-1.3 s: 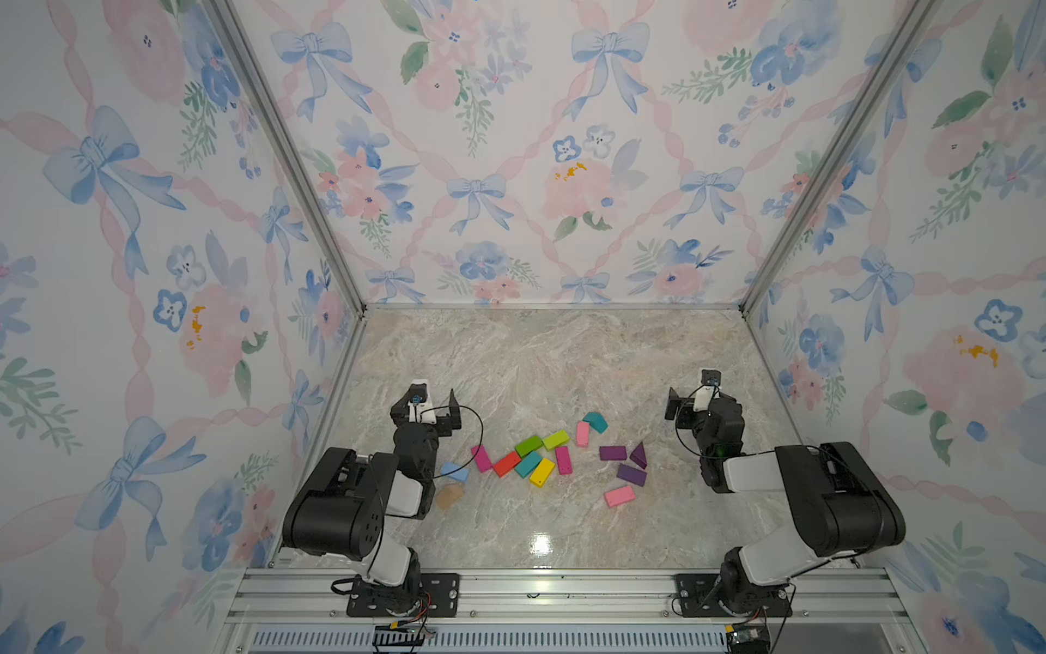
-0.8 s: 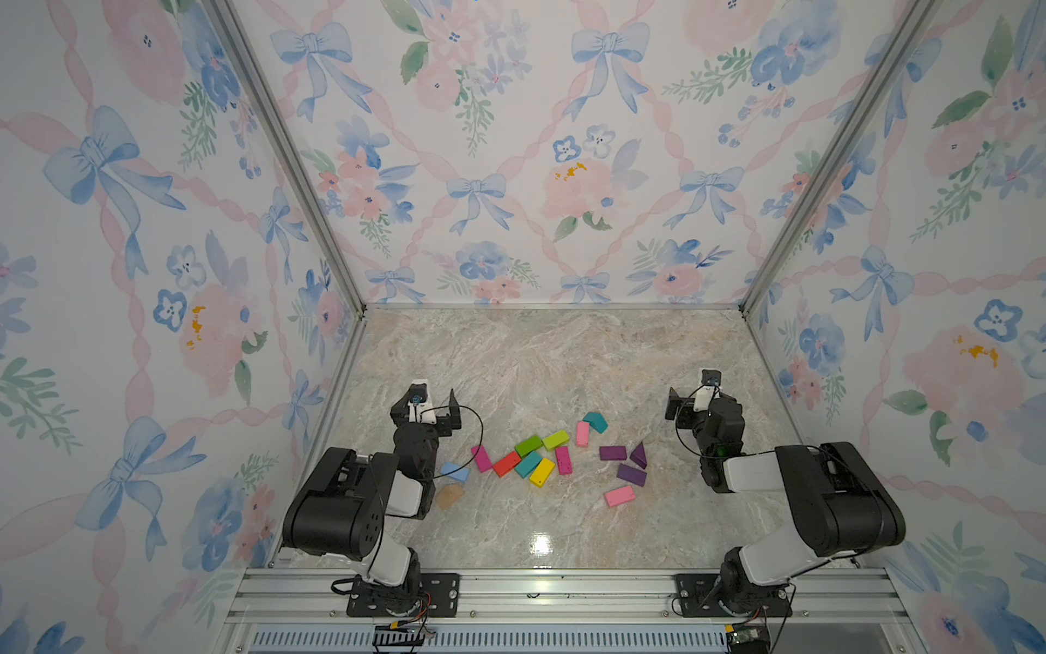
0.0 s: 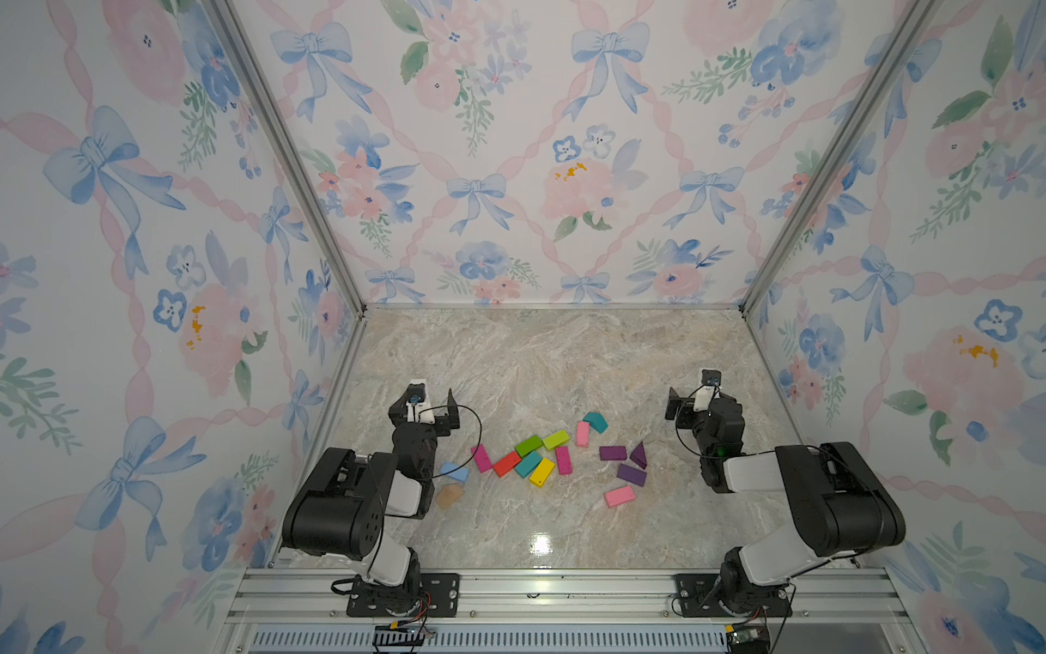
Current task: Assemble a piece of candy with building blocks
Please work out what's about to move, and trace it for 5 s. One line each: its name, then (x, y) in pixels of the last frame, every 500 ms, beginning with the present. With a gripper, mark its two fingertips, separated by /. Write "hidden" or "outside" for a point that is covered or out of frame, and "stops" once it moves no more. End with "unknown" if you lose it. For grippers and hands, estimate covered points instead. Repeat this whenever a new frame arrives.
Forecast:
robot's left gripper: (410, 392)/(452, 392) (432, 365)/(475, 357) (473, 434)/(513, 434) (503, 434)/(539, 441) (504, 438)/(533, 449) (507, 441)/(530, 452) (509, 430)/(521, 436) (500, 414)/(518, 423) (505, 433)/(524, 440) (528, 427)/(547, 434) (517, 428)/(537, 434)
robot's right gripper: (671, 390)/(712, 392) (655, 366)/(701, 363) (604, 432)/(640, 416) (593, 451)/(627, 435) (593, 453)/(628, 437) (598, 453)/(632, 436) (605, 448)/(639, 431) stops

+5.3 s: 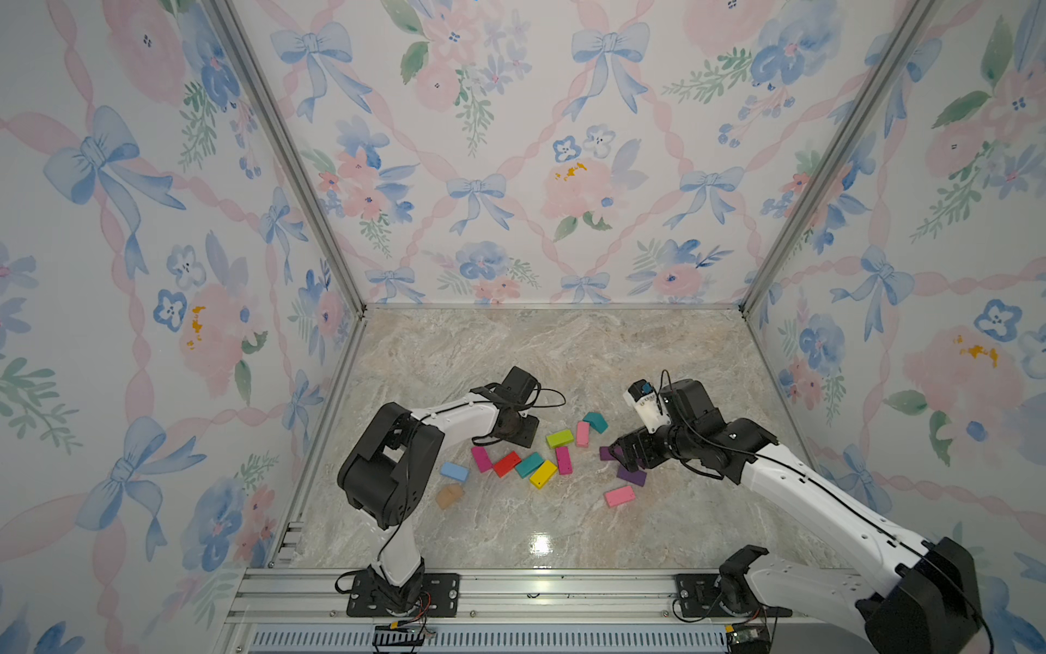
lime rectangular block: (561, 438) (561, 438) (561, 438) hidden hidden hidden hidden hidden hidden hidden (539, 409)
robot's left gripper: (513, 430)/(533, 437) (526, 417)/(546, 423) (490, 435)/(516, 441) (466, 415)/(505, 415) (466, 408)/(504, 407) (465, 411)/(503, 410) (463, 414)/(501, 411) stops
robot's right gripper: (610, 450)/(644, 433) (610, 450)/(643, 433) (603, 452)/(635, 435) (542, 449)/(573, 432) (545, 449)/(572, 434) (547, 439)/(565, 431) (535, 412)/(554, 407) (530, 410)/(555, 404) (529, 413)/(553, 408) (534, 421)/(558, 416) (550, 458)/(573, 447)

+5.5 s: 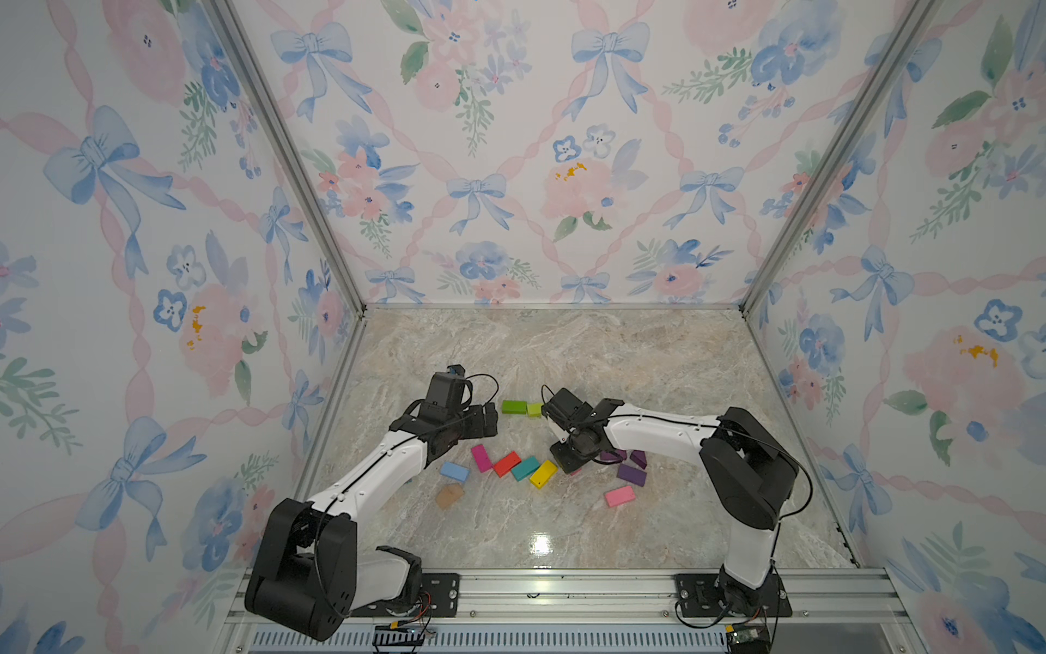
robot's left gripper: (458, 420)/(497, 416) (453, 423)/(491, 418) (452, 423)/(490, 417) (452, 423)/(489, 416) (457, 431)/(485, 426) (467, 454)/(493, 451) (478, 452)/(486, 452) (490, 428)/(500, 429) (492, 442)/(507, 443) (509, 440)/(523, 441) (518, 444)/(531, 445)
robot's right gripper: (561, 463)/(570, 457) (542, 449)/(547, 440) (537, 438)/(540, 429) (540, 440)/(545, 421) (556, 451)/(576, 427) (555, 463)/(581, 440) (570, 449)/(598, 428) (588, 441)/(618, 422) stops

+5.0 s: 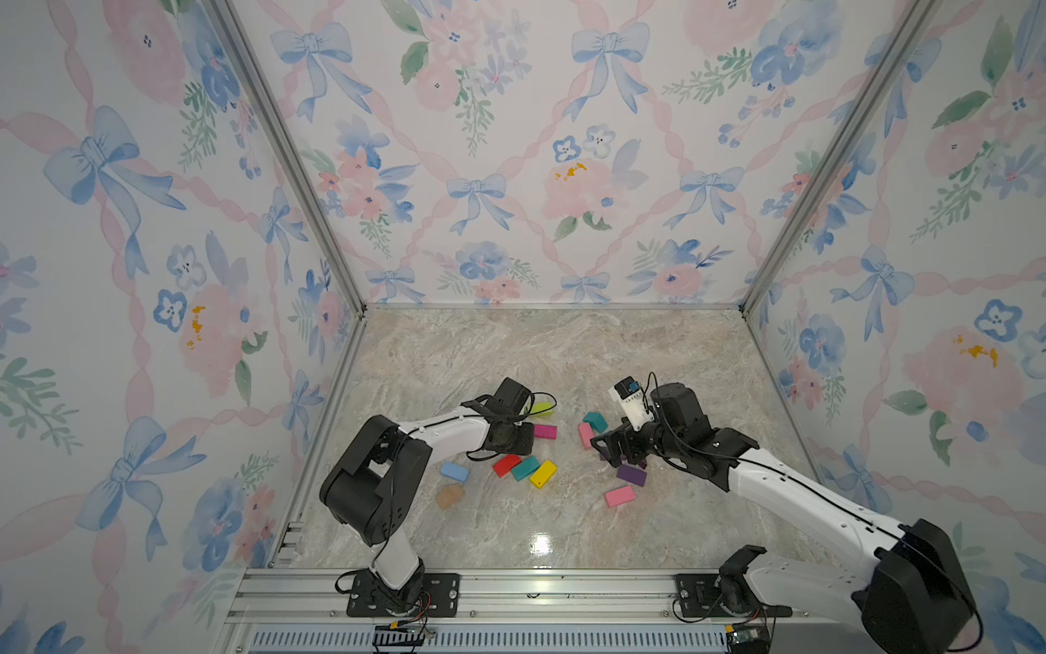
robot's left gripper: (518, 444)/(531, 445) (500, 437)/(524, 440) (487, 436)/(507, 438) (492, 432)/(506, 433) (483, 434)/(507, 435) (466, 430)/(493, 429) (465, 425)/(492, 424) (465, 427)/(492, 426) (468, 443)/(496, 441) (467, 430)/(495, 427) (463, 427)/(491, 423)
robot's right gripper: (592, 441)/(623, 422) (593, 443)/(623, 423) (595, 443)/(625, 423) (597, 444)/(627, 423) (588, 457)/(618, 432) (550, 459)/(577, 438) (534, 460)/(559, 443) (527, 456)/(552, 439) (541, 465)/(568, 444) (527, 485)/(554, 462) (534, 483)/(553, 464)

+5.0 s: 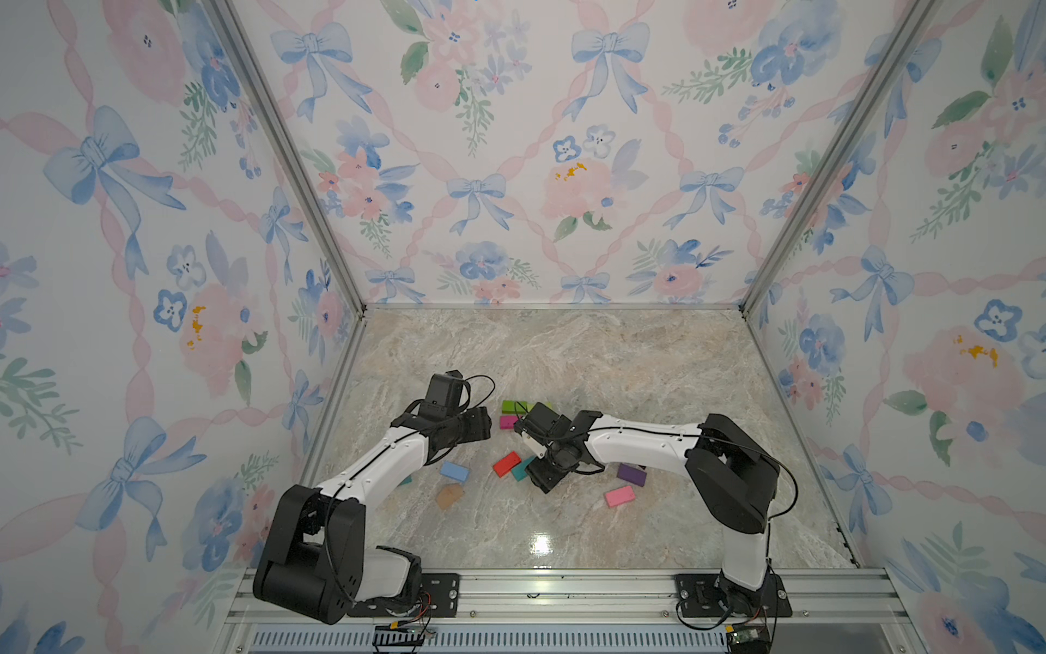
robot's left gripper: (463, 427)/(491, 423) (463, 427)/(490, 423) (464, 427)/(491, 423) (466, 426)/(493, 422) (467, 423)/(494, 419) (483, 456)/(511, 452) (490, 473)/(519, 465) (496, 467)/(525, 460) (500, 456)/(528, 450) stops
robot's right gripper: (534, 483)/(553, 464) (548, 461)/(565, 450) (538, 446)/(556, 439) (528, 440)/(547, 434) (529, 439)/(554, 431) (554, 447)/(588, 434) (561, 455)/(593, 439) (572, 438)/(604, 425) (580, 437)/(612, 425) (586, 439)/(618, 427) (593, 439)/(625, 428)

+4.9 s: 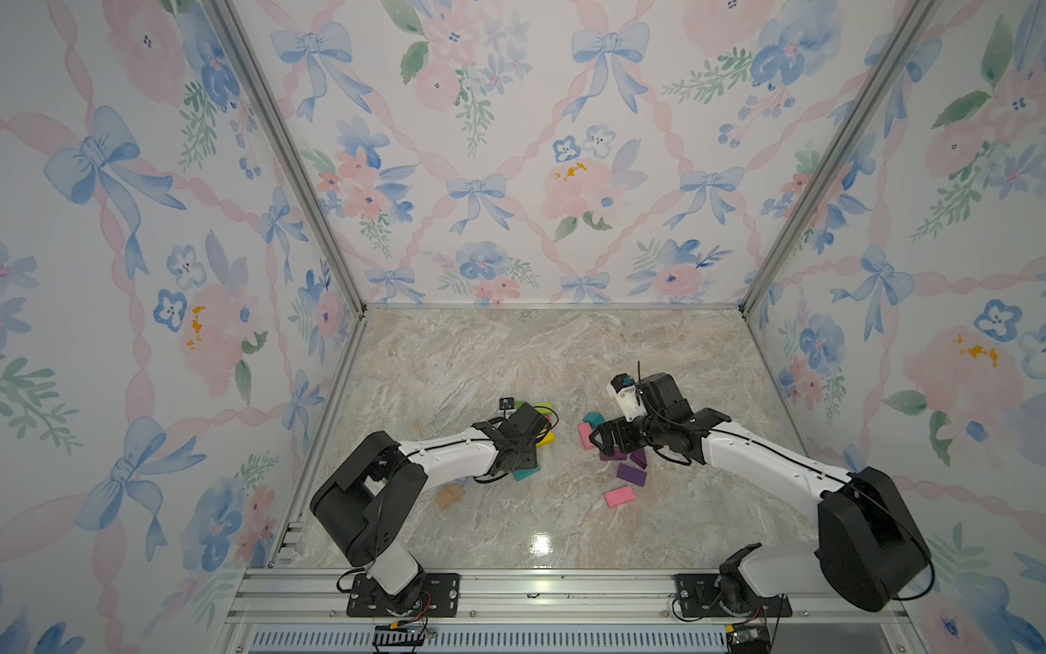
robot's left gripper: (501, 455)/(528, 453) (502, 452)/(527, 451) (499, 437)/(523, 437) (496, 434)/(524, 434) (480, 425)/(514, 422) (463, 426)/(501, 420) (460, 433)/(498, 425) (460, 433)/(498, 425) (461, 438)/(498, 431) (462, 443)/(499, 436) (481, 457)/(519, 454)
robot's right gripper: (591, 438)/(624, 426) (593, 439)/(625, 428) (593, 440)/(625, 428) (594, 442)/(627, 431) (573, 470)/(605, 451) (517, 468)/(548, 453) (504, 465)/(534, 451) (503, 454)/(533, 442) (506, 455)/(536, 441) (513, 454)/(544, 440) (545, 444)/(577, 430)

